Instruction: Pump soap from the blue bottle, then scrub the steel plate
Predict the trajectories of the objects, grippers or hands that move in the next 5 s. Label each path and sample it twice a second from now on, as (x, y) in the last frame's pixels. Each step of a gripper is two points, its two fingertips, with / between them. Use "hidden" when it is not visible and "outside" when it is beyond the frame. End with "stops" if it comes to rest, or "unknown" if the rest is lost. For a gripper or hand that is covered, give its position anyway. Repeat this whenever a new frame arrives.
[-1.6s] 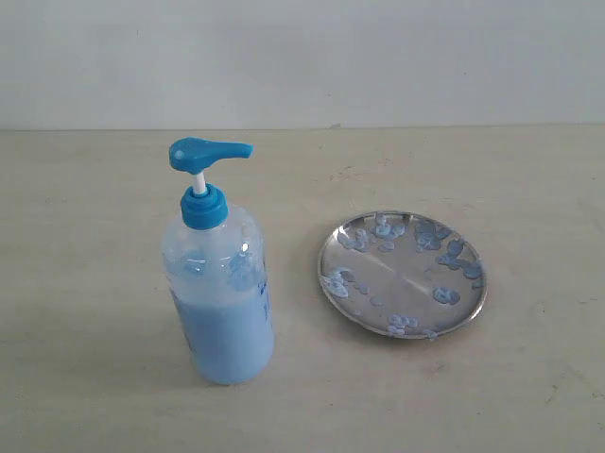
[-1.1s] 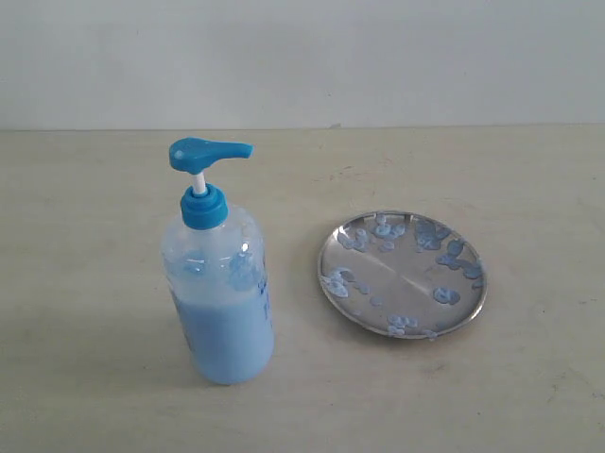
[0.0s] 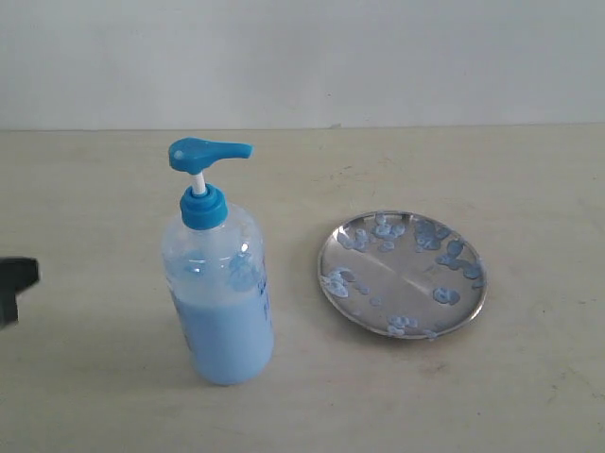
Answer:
robot's left gripper: (37, 280)/(40, 281) (85, 173)/(88, 171) (109, 110)/(112, 111) outside outside outside outside outside (103, 176)/(106, 178) (113, 209)/(156, 278) (123, 214)/(167, 273)

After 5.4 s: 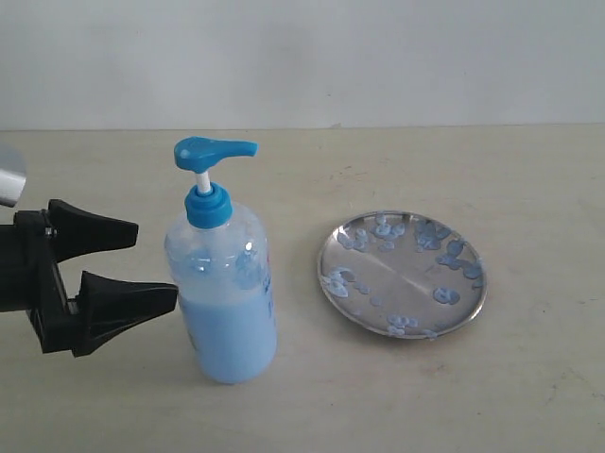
blue soap pump bottle: (223, 275) (223, 275) (227, 266) (234, 255) (243, 238) (245, 227) (247, 217) (263, 201) (269, 197) (273, 205) (281, 209)
robot's left gripper: (137, 236)/(171, 297) (163, 246)/(192, 309) (173, 256)/(202, 313) (182, 254)/(214, 315) (209, 235)/(233, 300) (236, 245)/(254, 312) (250, 215)/(268, 283) (278, 196)/(299, 262) (287, 204)/(306, 252) (291, 214)/(303, 266) (299, 215)/(301, 268)
robot's right gripper: outside outside outside outside outside (589, 301)/(590, 301) (467, 227)/(468, 227) (465, 221)/(466, 220) (466, 224)/(467, 224) (456, 99)/(457, 98) (339, 25)/(340, 25)

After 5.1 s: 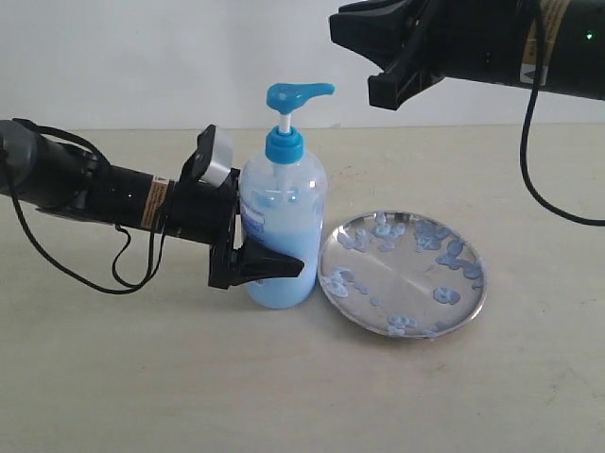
blue soap pump bottle: (283, 210) (285, 205) (285, 205) (295, 202) (298, 197) stops
round steel plate: (402, 275) (402, 275) (402, 275) (406, 275) (408, 275) (410, 275) (412, 275) stops
robot's left gripper: (299, 215)/(301, 267) (300, 209)/(299, 260) (300, 210)/(298, 261) (312, 199)/(309, 250) (314, 196)/(312, 246) (317, 180)/(317, 228) stops
robot's right gripper: (333, 20)/(334, 20) (335, 22)/(336, 21) (338, 8)/(339, 7) outside outside outside (310, 32)/(310, 32) (302, 60)/(303, 59) (301, 68)/(302, 67) (291, 90)/(292, 90) (293, 101)/(293, 101)

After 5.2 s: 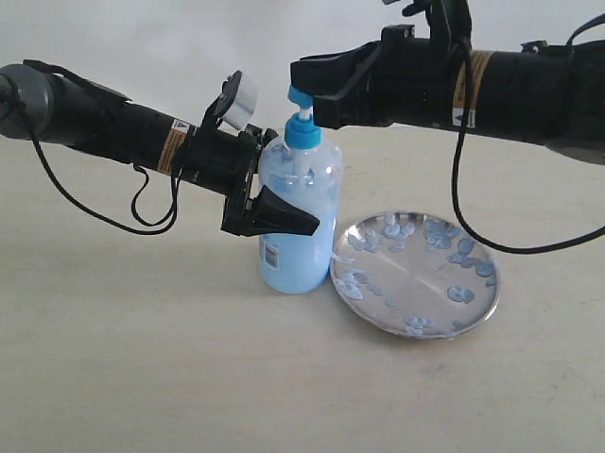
robot's left gripper: (320, 180)/(318, 228) (321, 179)/(319, 227) (322, 178)/(330, 224) (320, 186)/(328, 234) (319, 175)/(333, 221) (180, 46)/(197, 76) outside outside outside outside outside
robot's right gripper: (296, 90)/(296, 90) outside (487, 32)/(487, 32) (541, 106)/(541, 106) (542, 111)/(542, 111) (543, 114)/(543, 114) outside (450, 231)/(450, 231) (439, 240)/(439, 240) (446, 246)/(446, 246) (462, 230)/(462, 230)

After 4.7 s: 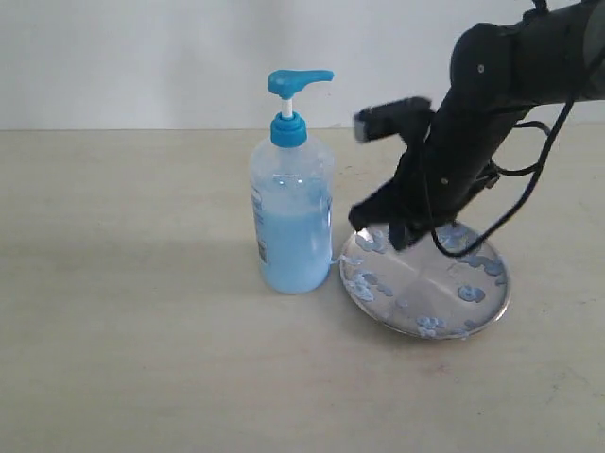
robot's right gripper: (398, 240)/(398, 240) (429, 293)/(429, 293) (372, 172)/(372, 172) (414, 231)/(414, 231) (442, 284)/(442, 284) (477, 62)/(477, 62) outside outside outside outside outside

